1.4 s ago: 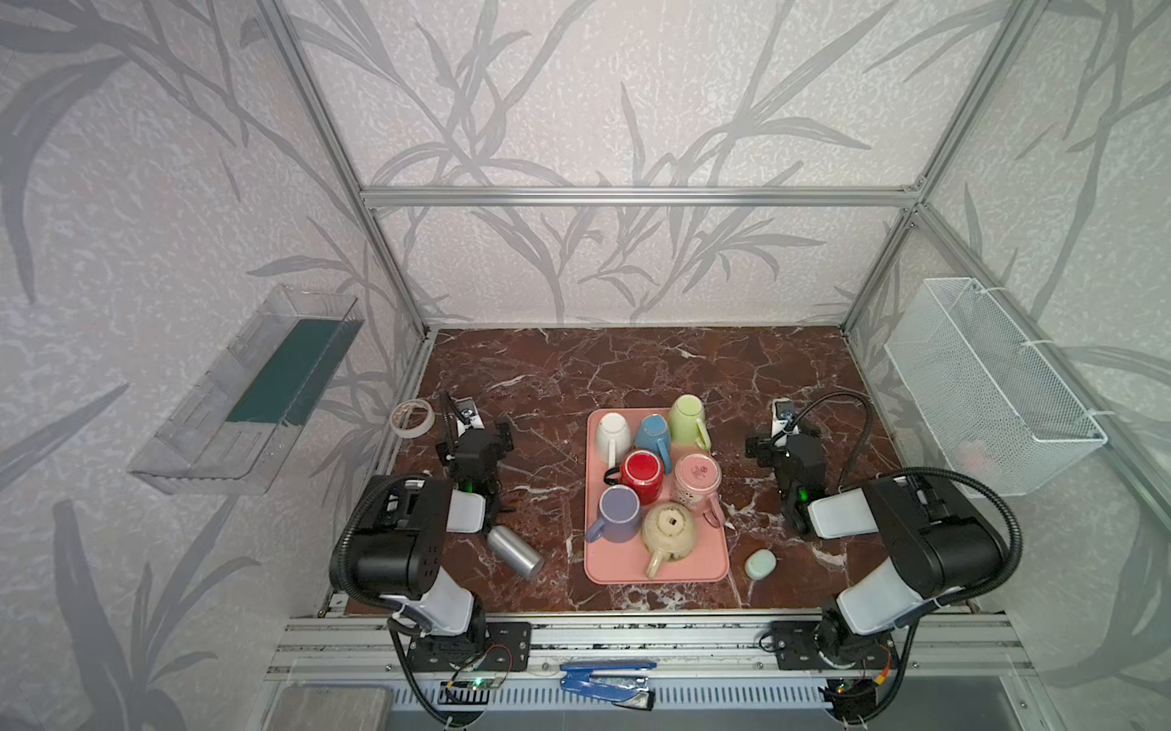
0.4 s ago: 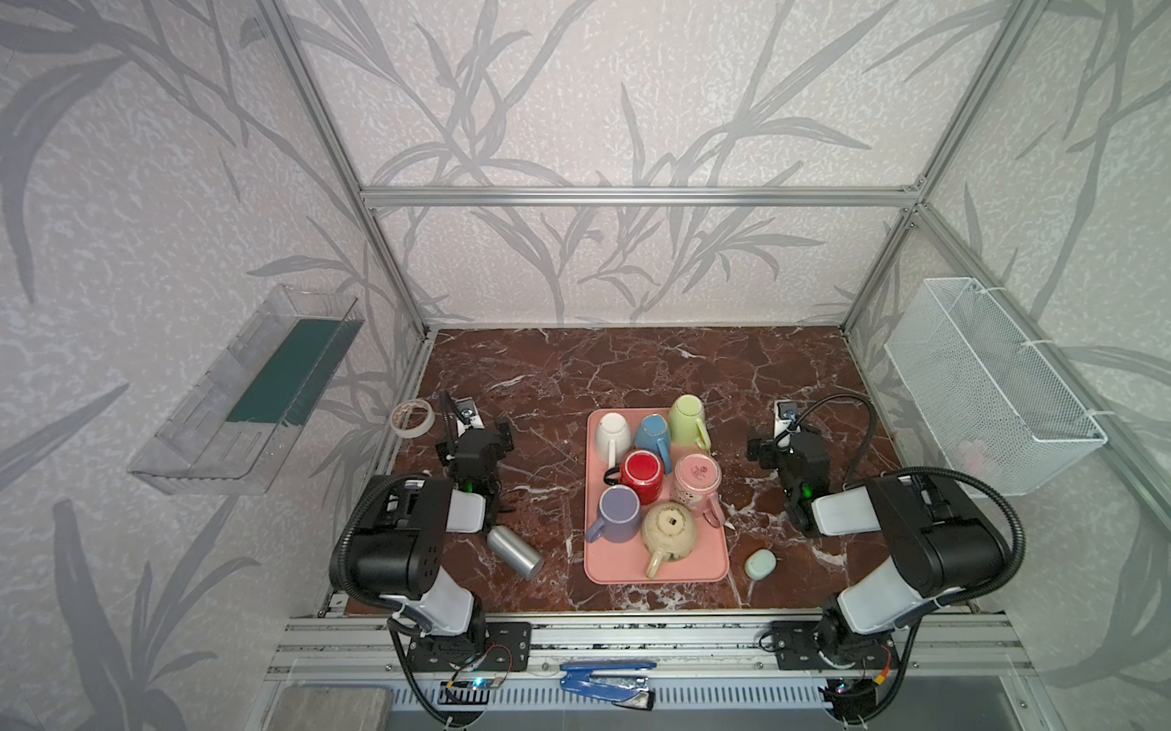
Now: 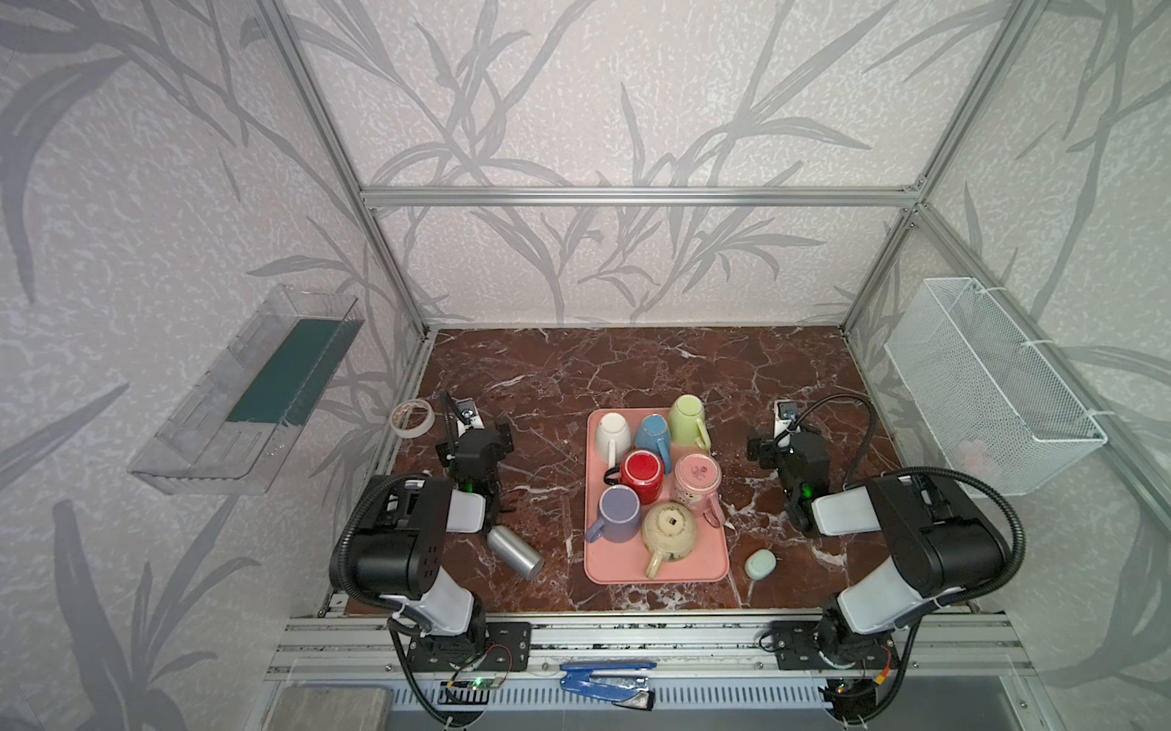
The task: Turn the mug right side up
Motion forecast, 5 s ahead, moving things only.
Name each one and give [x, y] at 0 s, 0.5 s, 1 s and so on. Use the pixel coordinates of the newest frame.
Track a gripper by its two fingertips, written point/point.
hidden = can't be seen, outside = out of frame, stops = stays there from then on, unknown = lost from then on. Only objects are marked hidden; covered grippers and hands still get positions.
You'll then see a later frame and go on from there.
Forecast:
left gripper: [450, 453]/[505, 439] [489, 434]/[523, 435] [528, 414]/[540, 432] [552, 409]/[552, 437] [554, 428]/[554, 457] [555, 435]/[554, 466] [557, 439]/[555, 470] stops
right gripper: [754, 450]/[807, 453] [741, 439]/[777, 452] [727, 428]/[746, 450] [707, 428]/[718, 452] [676, 443]/[693, 459] [661, 447]/[681, 457] [655, 449]/[674, 456] [655, 453]/[670, 457] [659, 453]/[666, 457] stops

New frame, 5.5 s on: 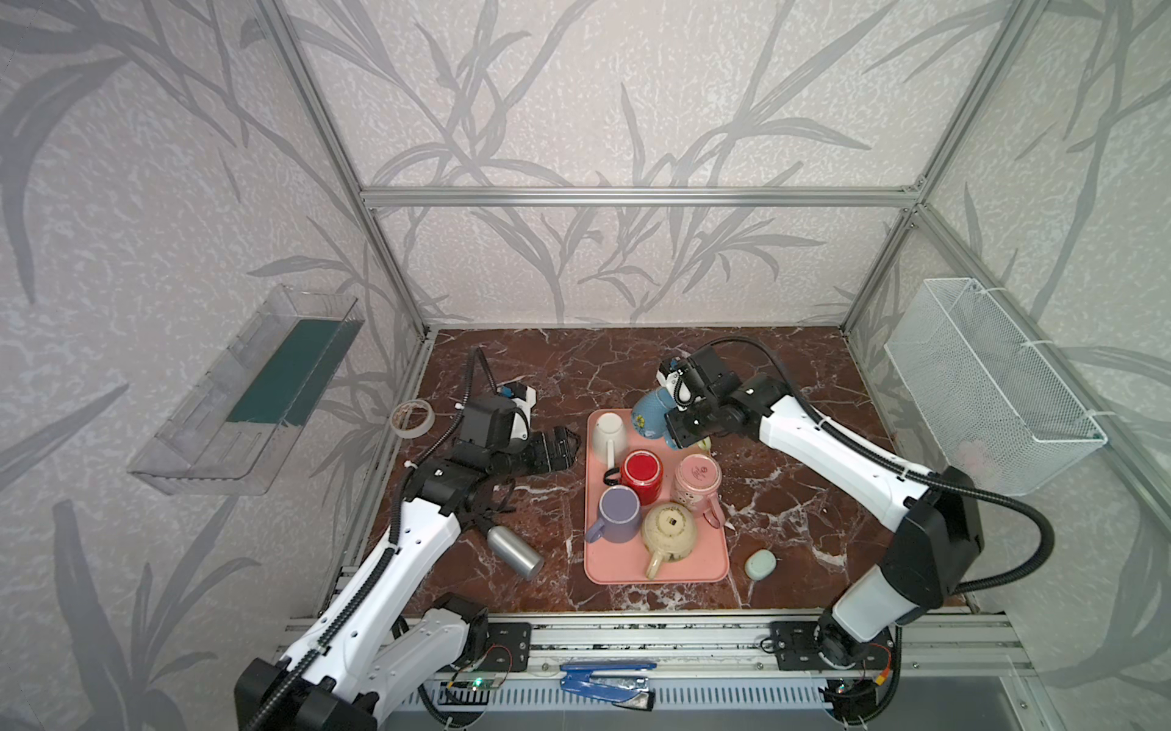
blue flower mug: [657, 415] [662, 413] [668, 392] [666, 371] [662, 361] [657, 361] [653, 360] [652, 363] [645, 373] [633, 385] [609, 398]
left gripper: [580, 435]/[573, 462] [593, 439]/[580, 466] [603, 426]/[588, 454] [618, 410]/[601, 435] [632, 401]/[614, 422] [642, 395]/[625, 416] [651, 389]/[637, 409] [656, 394]/[646, 405] [652, 403]/[645, 411] [641, 413]/[636, 421] [620, 424]/[617, 433]
right gripper: [670, 435]/[675, 440] [671, 429]/[677, 437] [673, 412]/[678, 420] [670, 393]/[676, 400] [665, 384]/[671, 391] [661, 384]/[667, 391] [657, 384]/[662, 391] [655, 385]/[664, 397] [650, 393]/[662, 408] [645, 400]/[660, 419] [640, 404]/[659, 426]

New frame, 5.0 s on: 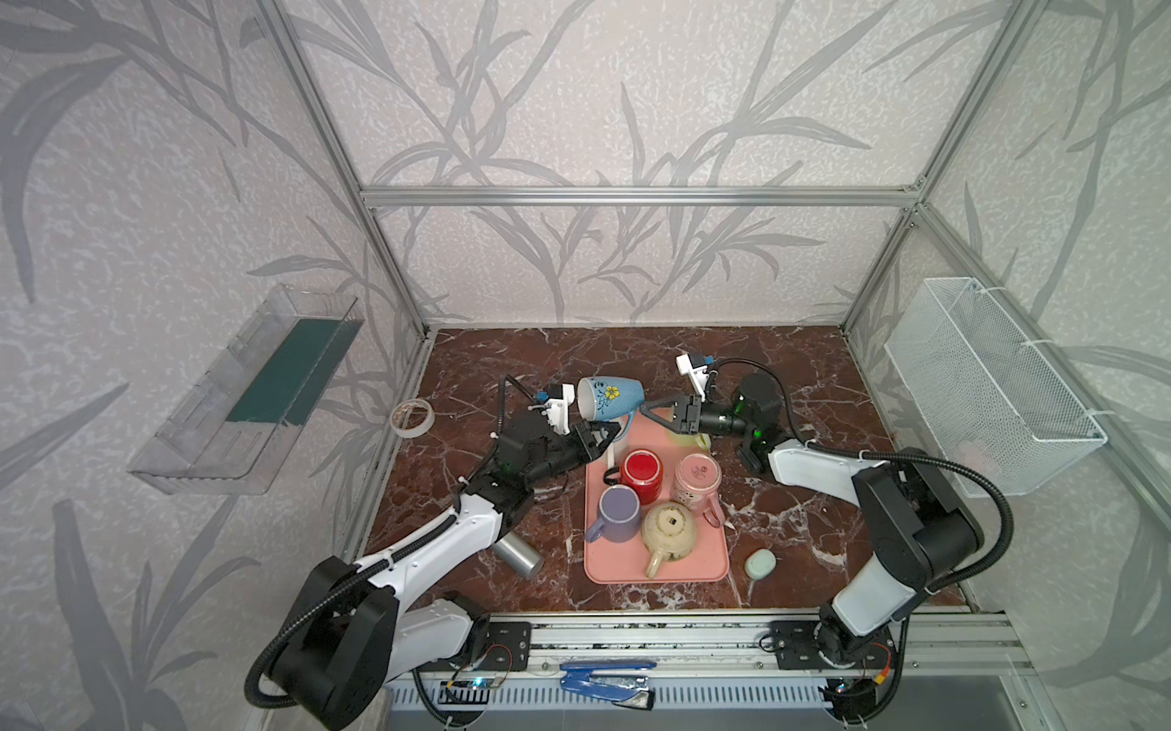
blue flower mug: [609, 398] [571, 392] [540, 387] hidden hidden hidden hidden hidden hidden hidden [505, 365]
left gripper: [620, 424]/[617, 433] [580, 418]/[578, 427] [544, 410]/[545, 418] [531, 397]/[537, 400] [515, 387]/[524, 387] [507, 384]/[516, 384] [505, 382]/[514, 382] [505, 383]/[515, 383] [502, 385]/[519, 383] [498, 385]/[526, 378] [508, 371]/[531, 376]
right gripper: [640, 404]/[659, 426] [638, 414]/[658, 436] [639, 426]/[659, 448] [651, 444]/[669, 467] [659, 455]/[675, 479] [658, 455]/[674, 479] [657, 455]/[673, 479] [656, 456]/[672, 480] [655, 457]/[671, 481] [659, 458]/[677, 481] [671, 463]/[690, 487]

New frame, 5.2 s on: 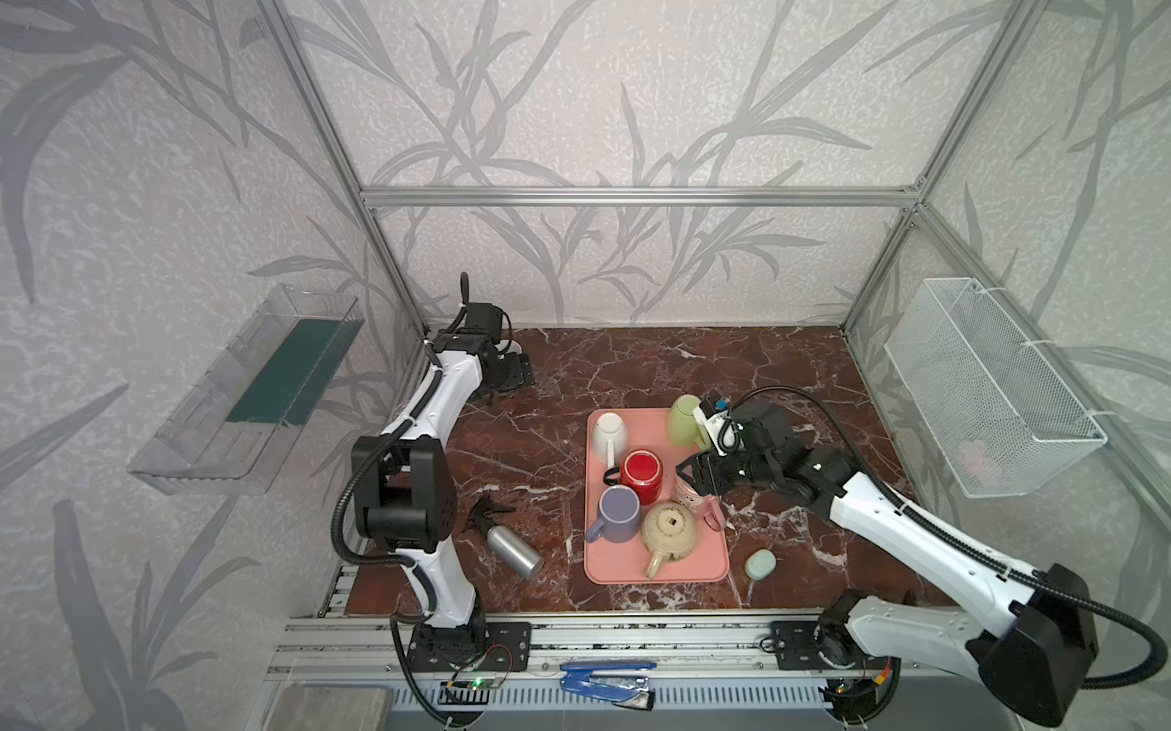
light green mug: [688, 420] [688, 420] [688, 420] [688, 420] [687, 421] [686, 422] [685, 420] [677, 409] [663, 407] [639, 410] [621, 398]
left gripper: [518, 362]/[532, 382] [545, 380]/[545, 409] [547, 424]/[545, 455] [556, 443]/[549, 474] [559, 444]/[551, 475] [560, 444]/[553, 475] [560, 444]/[553, 475] [562, 444]/[554, 475] [573, 443]/[561, 474] [592, 442]/[577, 474] [610, 436]/[593, 466]
right gripper: [675, 468]/[695, 492] [688, 470]/[706, 497] [693, 451]/[710, 479] [690, 431]/[706, 453] [691, 432]/[706, 443] [694, 439]/[703, 444] [694, 437]/[701, 442] [688, 429]/[693, 435] [674, 427]/[679, 434] [650, 428]/[655, 436] [631, 418]/[636, 426]

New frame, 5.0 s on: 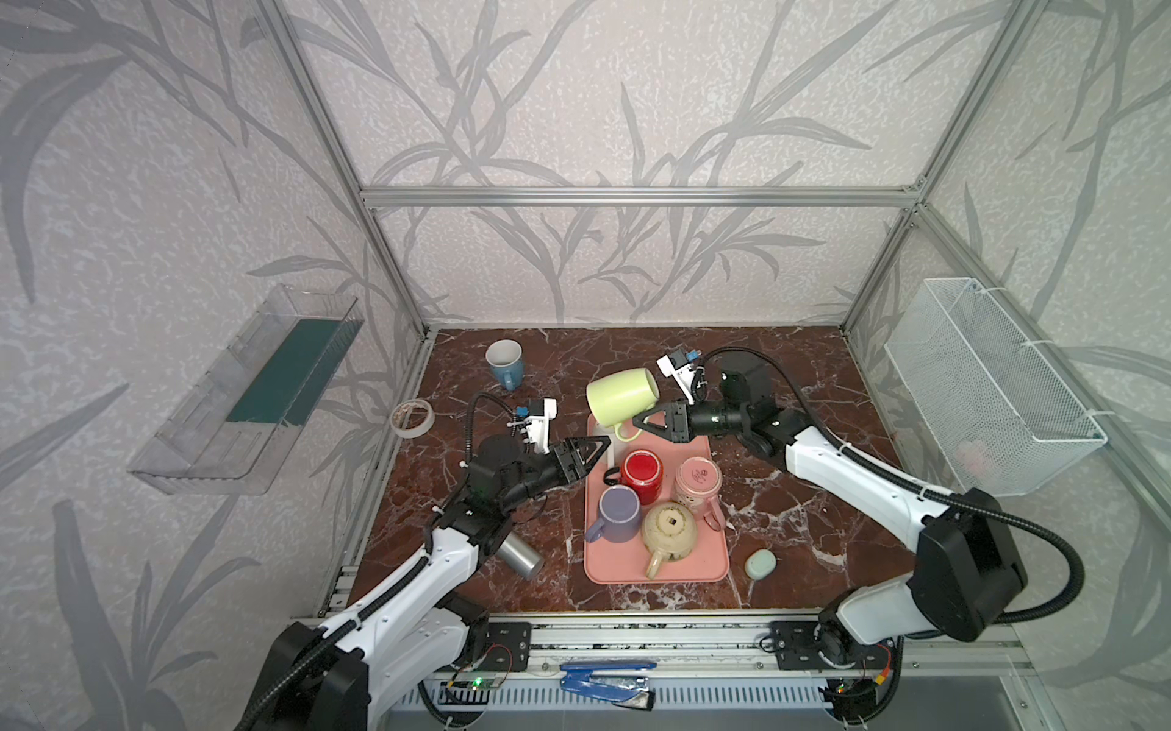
light green mug: [622, 398] [615, 395] [615, 387] [617, 381] [619, 379] [611, 388] [594, 392] [579, 383] [569, 369] hidden hidden
left gripper: [609, 437]/[593, 468] [618, 422]/[602, 450] [624, 413]/[610, 438] [628, 409]/[618, 425] [628, 410]/[623, 418] [620, 417]/[615, 426] [604, 420]/[600, 429] [582, 412]/[583, 421] [572, 395]/[579, 398] [552, 383]/[561, 383] [551, 375]/[560, 375]
right gripper: [631, 418]/[637, 426] [626, 415]/[631, 422] [625, 408]/[630, 416] [624, 403]/[631, 412] [627, 399]/[640, 416] [637, 400]/[653, 423] [661, 404]/[679, 430] [662, 433]/[680, 462] [671, 444]/[686, 475] stops

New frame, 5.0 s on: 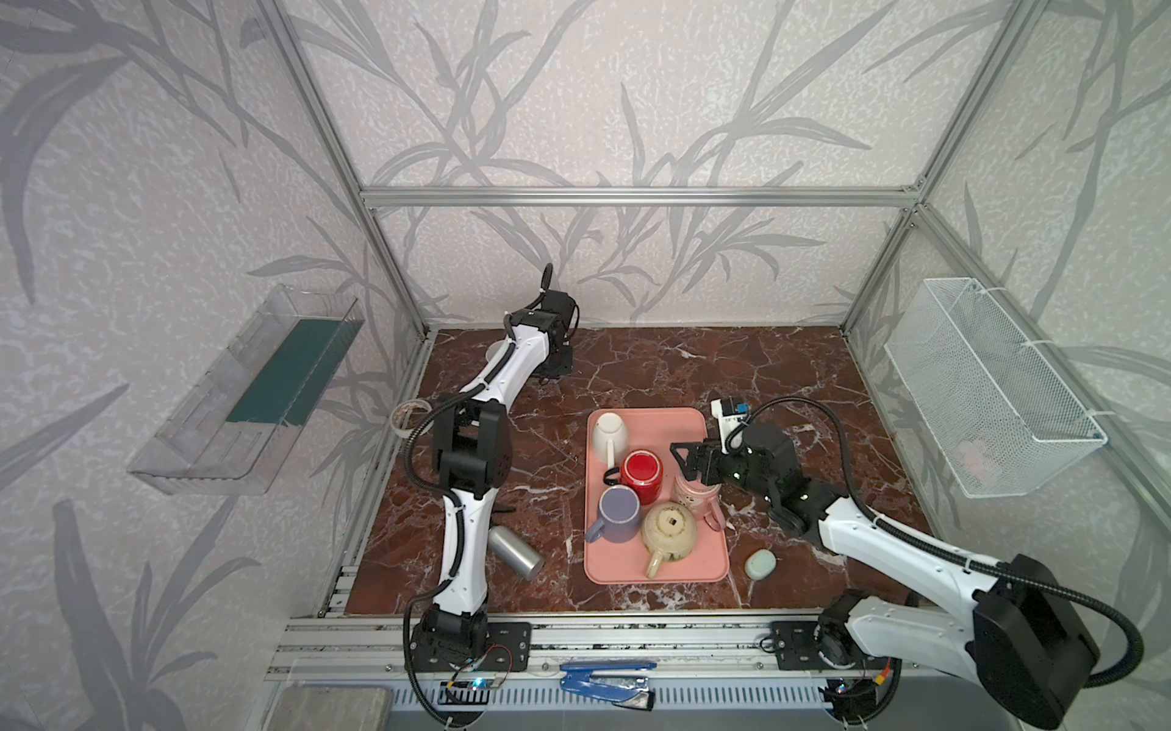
left gripper: [551, 375]/[560, 375] [546, 378]/[555, 378] [539, 380]/[549, 380] [536, 382]/[552, 381] [529, 382]/[558, 378] [533, 374]/[562, 372] [545, 368]/[565, 373] [571, 387]/[571, 417] [564, 421]/[562, 451] [560, 444]/[556, 475] [565, 448]/[560, 481]
right gripper: [670, 444]/[684, 475] [670, 444]/[684, 475] [668, 446]/[682, 477] [666, 446]/[682, 477] [666, 446]/[682, 477] [667, 443]/[683, 474] [675, 444]/[691, 475] [706, 467]/[723, 498] [717, 504]/[736, 533] [708, 512]/[726, 539] [695, 501]/[712, 528]

